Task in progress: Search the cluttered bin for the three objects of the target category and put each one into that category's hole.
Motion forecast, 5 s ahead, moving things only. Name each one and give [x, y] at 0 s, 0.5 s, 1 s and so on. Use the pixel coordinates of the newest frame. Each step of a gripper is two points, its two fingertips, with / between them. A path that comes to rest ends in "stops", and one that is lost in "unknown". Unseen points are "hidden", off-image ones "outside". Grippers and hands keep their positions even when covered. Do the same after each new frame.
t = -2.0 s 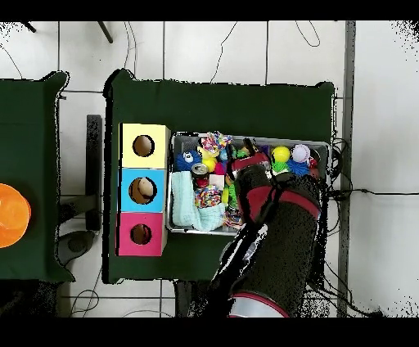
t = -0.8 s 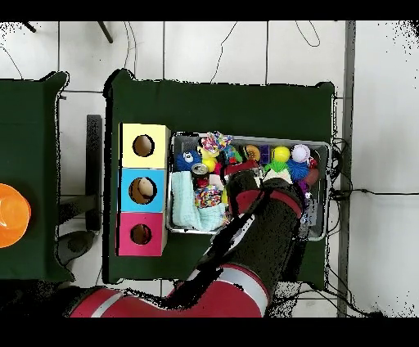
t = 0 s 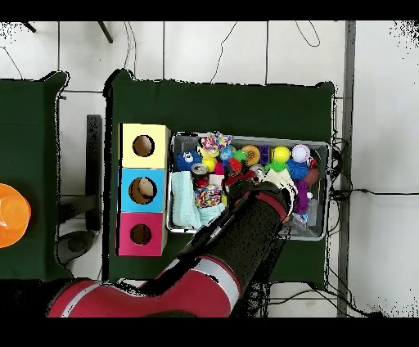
gripper: [232, 163]/[244, 159] [231, 170]/[243, 166] [231, 173]/[242, 169] [231, 181]/[242, 176] [230, 188]/[240, 181] [240, 182]/[240, 182] [242, 177]/[242, 177] [237, 179]/[237, 179] [235, 181]/[235, 181] [240, 184]/[240, 184] [260, 189]/[260, 189]

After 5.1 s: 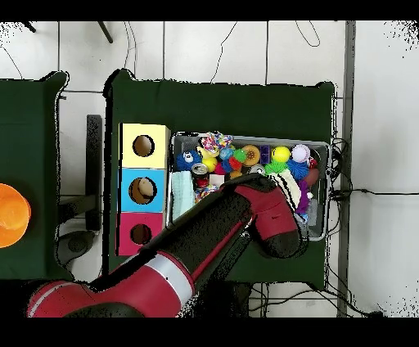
gripper: [266, 189]/[266, 189] [277, 189]/[277, 189] [275, 192]/[281, 185] [275, 192]/[283, 182] [273, 182]/[283, 173] [268, 170]/[280, 162] [256, 162]/[268, 155] [243, 159]/[255, 153] [239, 156]/[251, 150] [239, 152]/[252, 147] [238, 157]/[251, 152]

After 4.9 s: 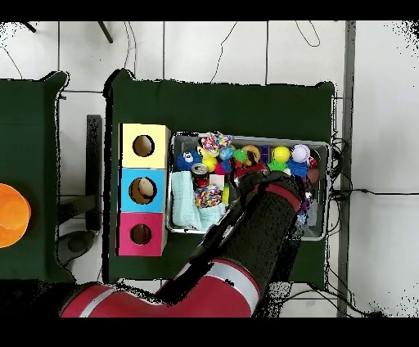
gripper: [238, 156]/[251, 151] [234, 161]/[246, 157] [223, 169]/[234, 163] [226, 172]/[238, 167] [239, 175]/[250, 170] [249, 175]/[261, 170] [253, 174]/[265, 170] [249, 174]/[261, 170] [246, 174]/[257, 169] [241, 174]/[253, 169] [237, 175]/[249, 171]

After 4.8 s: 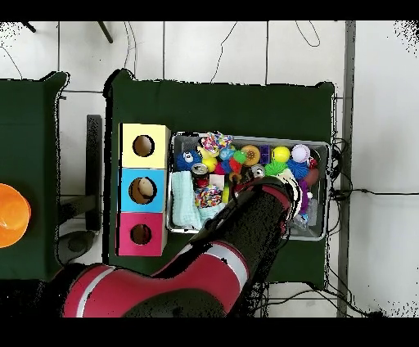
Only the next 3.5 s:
red, green and blue spiky toy: [232, 163] [232, 163] [232, 163] [233, 161] [233, 160] [229, 160] [222, 157] [221, 156]
small brown toy: [234, 177] [234, 178] [232, 177] [233, 176] [233, 175] [231, 172] [229, 168] [231, 165]
gripper: [239, 174]/[250, 169] [234, 181]/[245, 175] [229, 182]/[239, 176] [235, 174]/[237, 174] [237, 169]/[237, 169] [233, 171]/[233, 171] [227, 171]/[227, 171] [230, 171]/[230, 171]

